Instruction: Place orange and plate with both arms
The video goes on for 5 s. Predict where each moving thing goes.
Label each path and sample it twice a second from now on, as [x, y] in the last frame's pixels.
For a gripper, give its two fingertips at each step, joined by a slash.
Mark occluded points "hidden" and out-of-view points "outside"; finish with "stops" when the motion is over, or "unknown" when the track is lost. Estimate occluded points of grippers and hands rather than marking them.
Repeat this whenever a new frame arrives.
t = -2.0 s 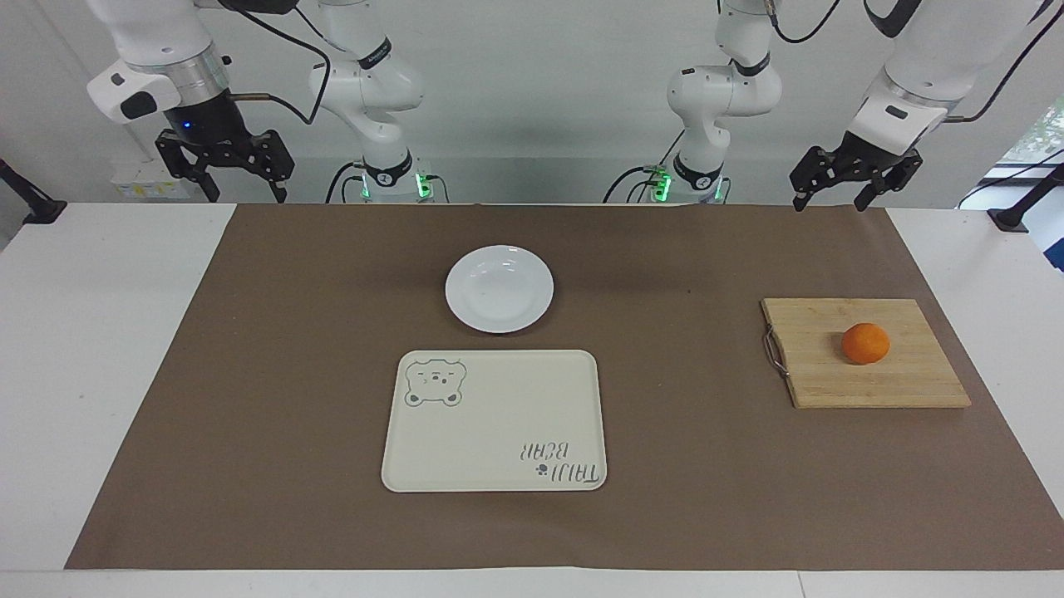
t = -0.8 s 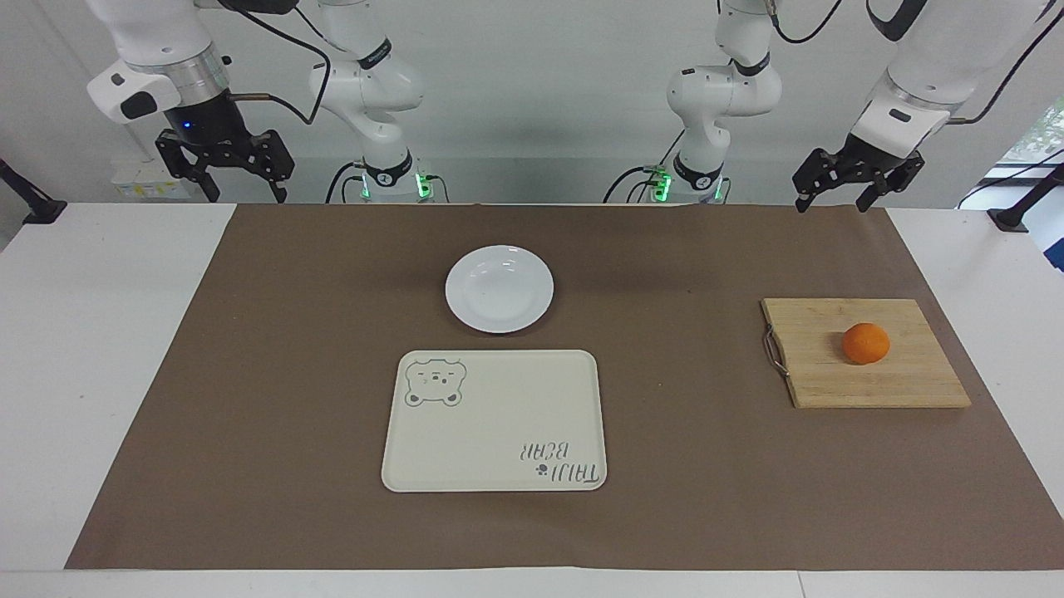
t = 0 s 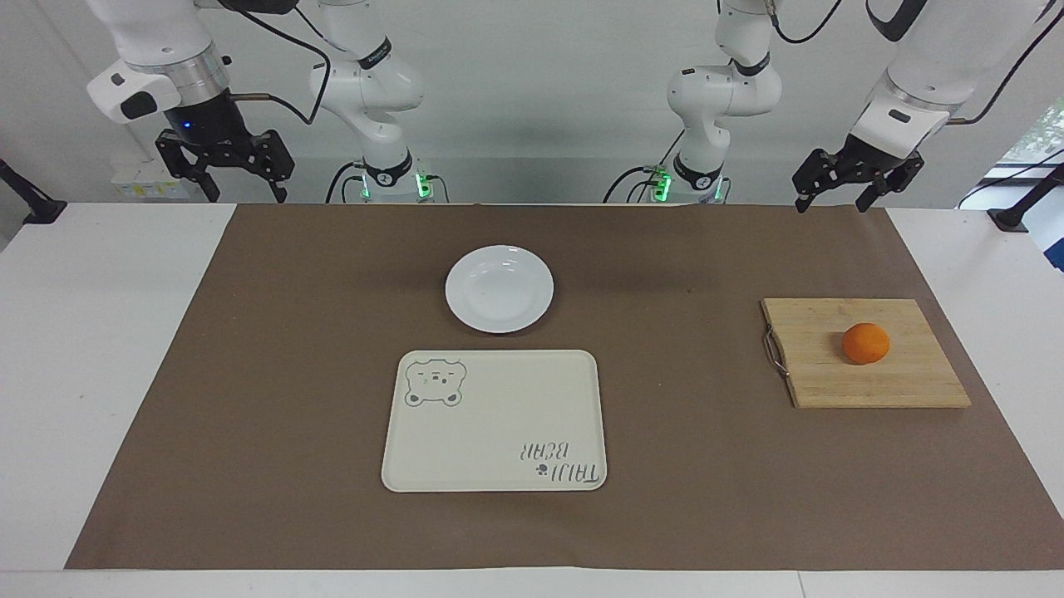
orange: [864, 342] [864, 342] [864, 342] [864, 342] [864, 342] [865, 342] [866, 344] [876, 343] [896, 322] [880, 302] [816, 305]
robot's left gripper: [804, 208]/[860, 206] [803, 209]/[860, 207] [832, 223]/[887, 222] [884, 252]/[938, 253] [883, 297]/[933, 299] [848, 333]/[893, 335] [844, 346]/[882, 347] [853, 346]/[890, 348] [871, 324]/[910, 325] [855, 301]/[896, 302] [790, 306]/[832, 308]

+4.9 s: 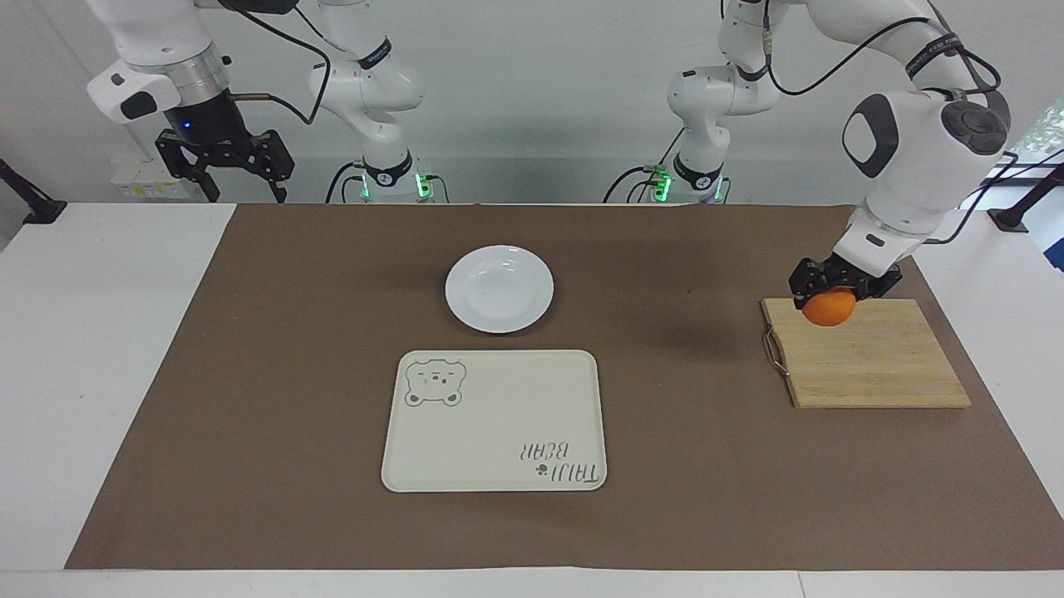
orange: [828, 306] [744, 299] [657, 283] [579, 279] [524, 274] [500, 276] stops
robot's left gripper: [799, 306]/[841, 307] [718, 301]/[760, 303] [631, 280]/[671, 281] [548, 281]/[585, 280] [504, 278]/[539, 277] [479, 282]/[512, 280] [476, 283]/[517, 281] [514, 294]/[558, 290] [611, 337]/[658, 333] [723, 319]/[774, 319] [789, 253]/[845, 257]
robot's right gripper: [217, 197]/[280, 198] [217, 197]/[280, 198] [217, 197]/[280, 198] [217, 197]/[280, 198] [217, 197]/[280, 198] [217, 197]/[280, 198] [217, 197]/[280, 198] [217, 197]/[280, 198] [219, 197]/[281, 198] [289, 218]/[346, 208] [374, 263]/[419, 244]

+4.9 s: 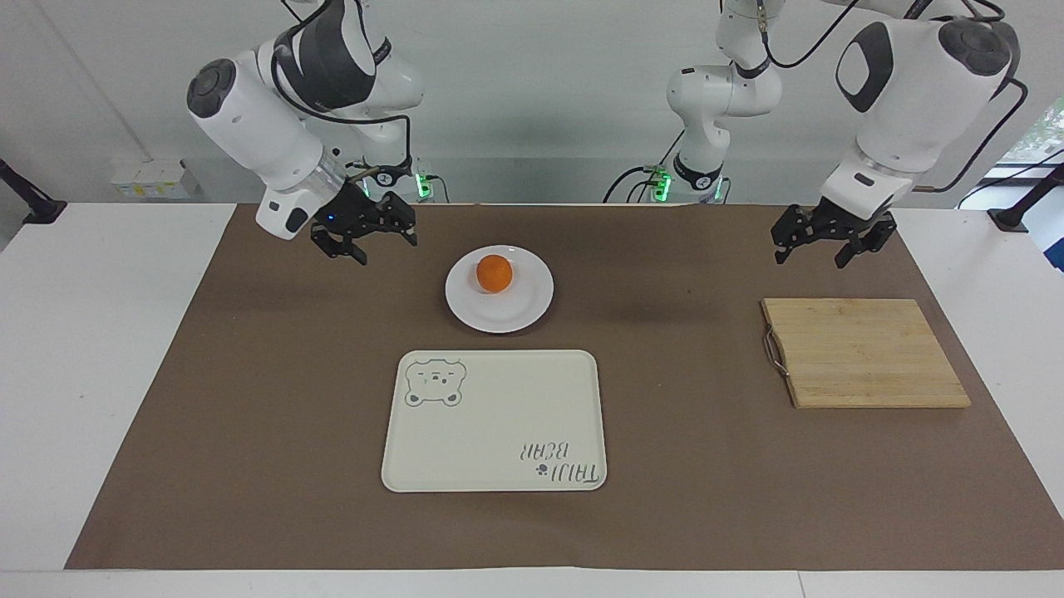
orange: [494, 274] [494, 274] [494, 274] [494, 274] [494, 274] [502, 270] [524, 278] [535, 302] [539, 347] [547, 388] [533, 412]
white plate: [499, 289] [499, 289] [499, 289] [499, 289] [499, 289] [505, 288] [513, 291] [520, 302] [525, 332] [521, 384] [507, 408]
robot's left gripper: [782, 261]/[838, 264] [812, 227]/[871, 228] stops
robot's right gripper: [366, 259]/[412, 242] [406, 282]/[442, 259] [430, 289]/[458, 266] [439, 302]/[464, 282] [445, 296]/[469, 279] [460, 290]/[472, 282] [470, 285]/[471, 284] [479, 296]/[480, 295] [480, 323]/[481, 322] [475, 369]/[476, 368] [461, 392]/[462, 391]

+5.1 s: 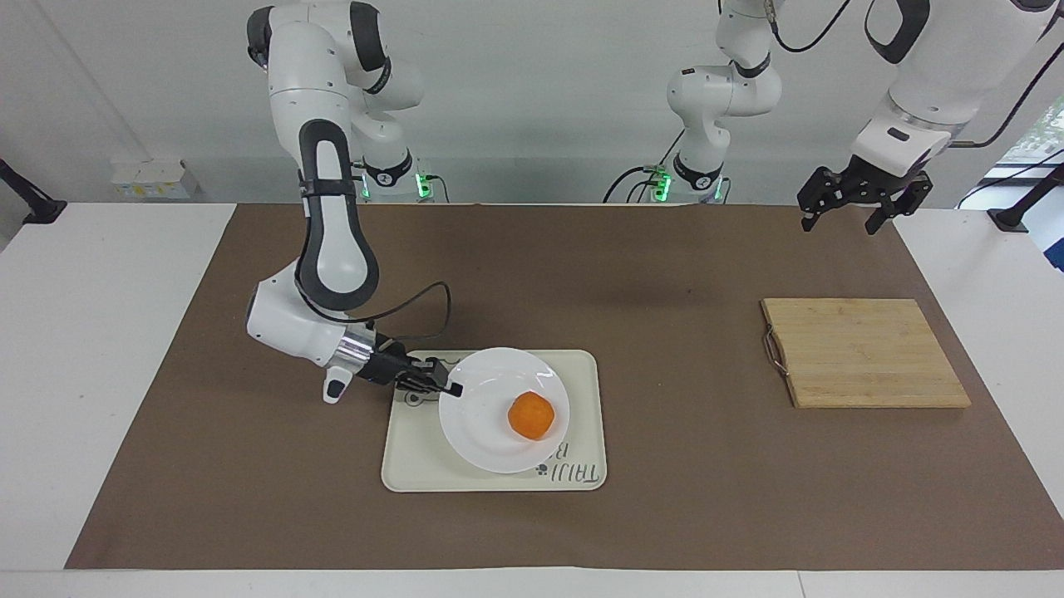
robot's right gripper: [458, 392]/[460, 392] [457, 394]/[458, 393] [434, 401]/[455, 393] [383, 397]/[423, 379] [330, 351]/[380, 346] [273, 298]/[325, 301] [245, 242]/[302, 246] [229, 203]/[288, 207] [233, 180]/[292, 184] [260, 182]/[318, 187] [225, 180]/[285, 189]

